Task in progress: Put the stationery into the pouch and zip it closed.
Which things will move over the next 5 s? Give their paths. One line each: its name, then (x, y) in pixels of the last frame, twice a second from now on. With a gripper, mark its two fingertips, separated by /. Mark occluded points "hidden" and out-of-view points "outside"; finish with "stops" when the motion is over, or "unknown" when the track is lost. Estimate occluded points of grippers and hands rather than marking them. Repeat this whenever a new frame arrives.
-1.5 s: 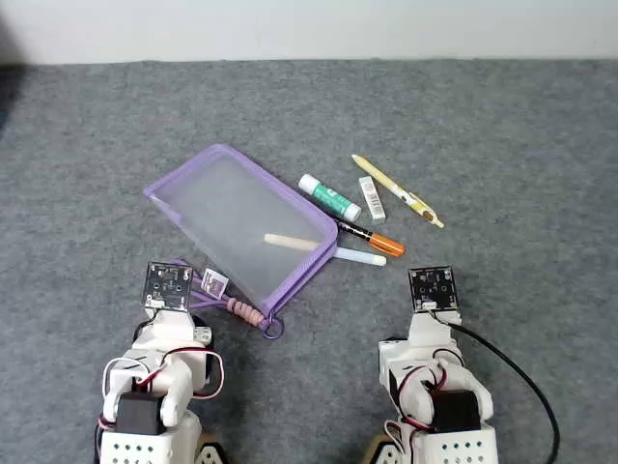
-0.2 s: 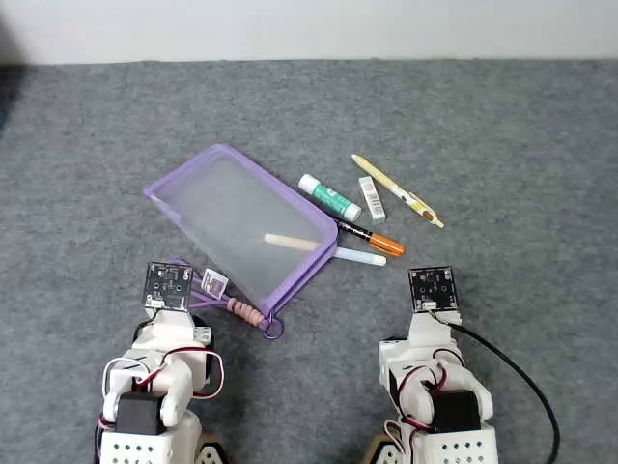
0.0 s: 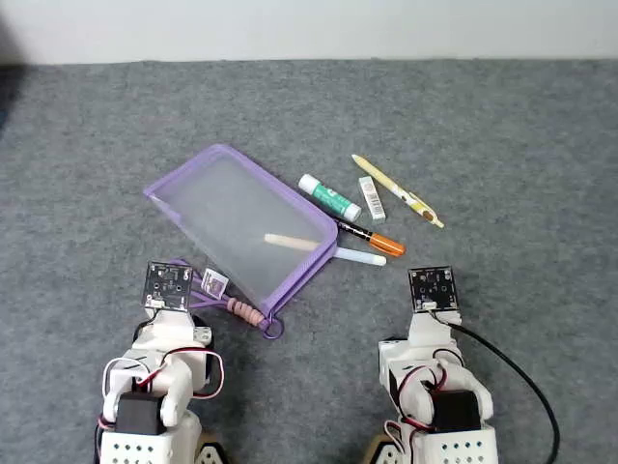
purple mesh zipper pouch: (243, 224) (243, 224) (243, 224) (243, 224) (243, 224) (243, 224) (243, 224) (242, 222) (244, 225) (251, 238) (257, 250)
right gripper: (396, 346)/(407, 345) (382, 349)/(393, 347) (370, 352)/(380, 349) (380, 345)/(391, 343) (371, 304)/(382, 301) (321, 317)/(337, 310) (259, 313)/(290, 298) (253, 313)/(276, 300) (276, 312)/(287, 305) (308, 315)/(319, 309) (341, 319)/(351, 312)

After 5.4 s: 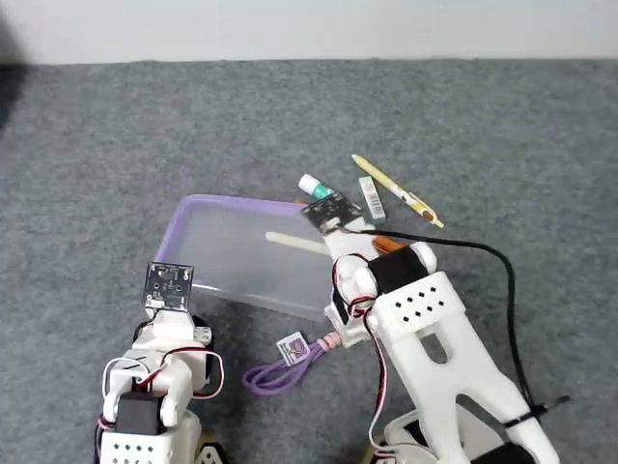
purple mesh zipper pouch: (260, 254) (260, 254) (261, 255) (264, 257) (267, 259) (268, 262) (269, 264) (252, 256) (235, 244) (232, 238) (230, 242)
left gripper: (185, 327)/(196, 327) (185, 327)/(196, 327) (185, 327)/(196, 327) (185, 327)/(196, 327) (185, 327)/(196, 327) (185, 327)/(196, 327) (185, 327)/(196, 327) (185, 327)/(196, 327) (185, 327)/(196, 327) (185, 325)/(196, 325) (178, 296)/(191, 297)
right gripper: (344, 323)/(368, 309) (331, 331)/(363, 321) (322, 338)/(358, 331) (326, 341)/(350, 336) (330, 343)/(343, 340) (336, 345)/(349, 342) (342, 344)/(354, 342) (328, 327)/(340, 324) (299, 303)/(310, 298) (289, 292)/(302, 287) (289, 297)/(302, 290)

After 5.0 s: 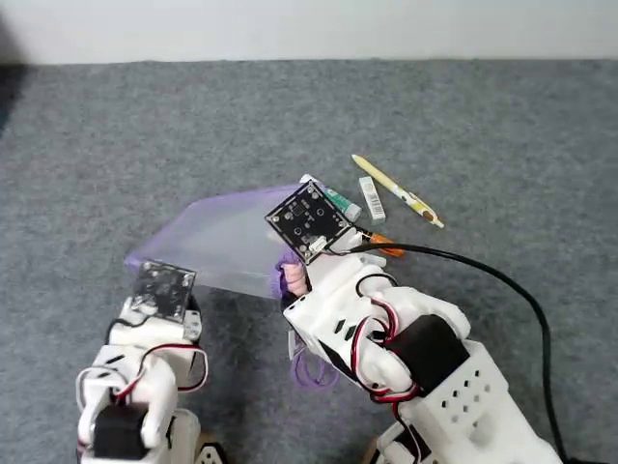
purple mesh zipper pouch: (230, 243) (229, 226) (222, 231) (223, 232) (226, 233) (229, 233) (222, 236) (221, 237) (233, 237) (230, 238) (216, 245)
left gripper: (180, 298)/(191, 299) (161, 276)/(195, 276) (181, 276)/(230, 280) (186, 276)/(228, 279) (188, 275)/(215, 277) (189, 274)/(202, 275) (171, 275)/(180, 275) (166, 276)/(174, 276) (168, 279)/(210, 276) (171, 276)/(201, 278) (149, 282)/(162, 283)
right gripper: (290, 299)/(303, 292) (271, 276)/(286, 270) (246, 277)/(261, 270) (244, 287)/(258, 279) (247, 298)/(261, 291) (250, 310)/(263, 302) (300, 273)/(315, 263) (333, 252)/(347, 241) (328, 250)/(342, 242) (322, 250)/(337, 242) (331, 256)/(347, 246)

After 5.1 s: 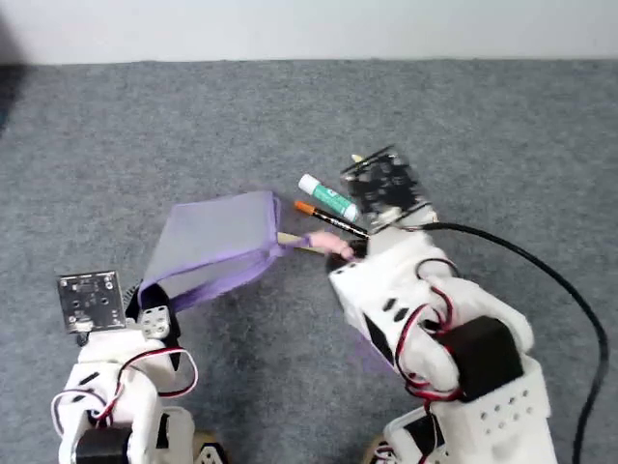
purple mesh zipper pouch: (212, 246) (195, 254) (188, 248) (184, 240) (183, 237) (185, 238) (191, 241) (190, 228) (191, 215) stops
cream highlighter with pale blue cap: (325, 249) (325, 249) (325, 249) (325, 249) hidden (328, 242) (330, 184) (278, 174) (271, 185) (281, 200) (226, 156)
left gripper: (143, 284)/(154, 284) (128, 286)/(139, 286) (132, 286)/(141, 285) (139, 286)/(147, 284) (141, 285)/(149, 284) (141, 283)/(149, 281) (142, 270)/(151, 267) (144, 245)/(152, 242) (145, 225)/(153, 223) stops
right gripper: (334, 258)/(350, 246) (349, 246)/(386, 237) (332, 246)/(370, 232) (306, 249)/(342, 228) (309, 246)/(328, 234) (316, 233)/(328, 226) (320, 179)/(335, 174) (264, 160)/(285, 156) (256, 169)/(281, 166) (269, 186)/(293, 184) (213, 146)/(238, 140)

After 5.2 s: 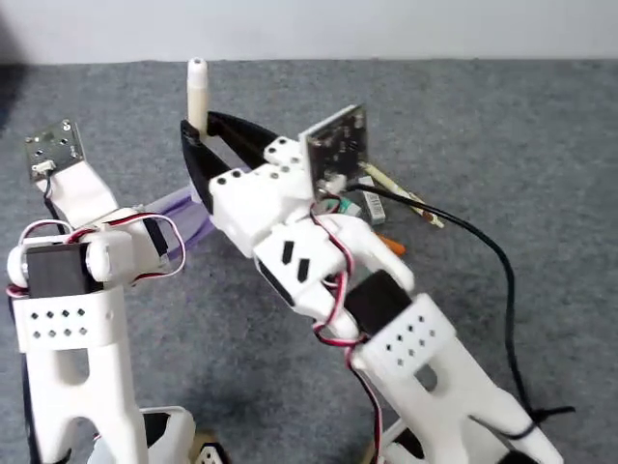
green and white glue stick: (329, 197) (329, 197) (329, 197) (329, 197) (329, 197) (325, 201) (317, 192) (305, 187) (276, 213) (246, 238) (218, 252)
right gripper: (184, 124)/(210, 117) (222, 151)/(256, 139) (259, 178)/(302, 160) (342, 200)/(382, 191) (321, 198)/(354, 182) (314, 211)/(340, 192) (307, 198)/(328, 183) (294, 189)/(312, 177) (261, 215)/(282, 201) (229, 242)/(253, 225) (198, 256)/(224, 236)

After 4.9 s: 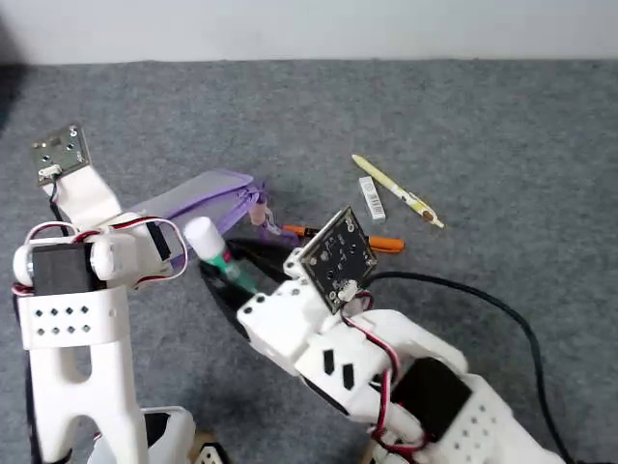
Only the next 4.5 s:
purple mesh zipper pouch: (193, 215) (191, 216) (192, 216) (193, 218) (195, 220) (195, 216) (192, 213) (183, 207) stops
green and white glue stick: (223, 259) (198, 225) (189, 204) (196, 209) (214, 216) (214, 214) (190, 188) (180, 181) (173, 168) (177, 169)
left gripper: (148, 226)/(155, 223) (144, 226)/(152, 223) (145, 227)/(153, 224) (146, 227)/(153, 224) (146, 227)/(154, 224) (145, 226)/(152, 223) (142, 222)/(149, 219) (138, 218)/(146, 215) stops
right gripper: (203, 263)/(229, 244) (180, 230)/(206, 207) (173, 206)/(197, 187) (179, 211)/(203, 193) (196, 217)/(221, 200) (196, 213)/(222, 197) (172, 186)/(197, 171) (162, 180)/(187, 164) (152, 166)/(178, 149) (155, 168)/(182, 151)

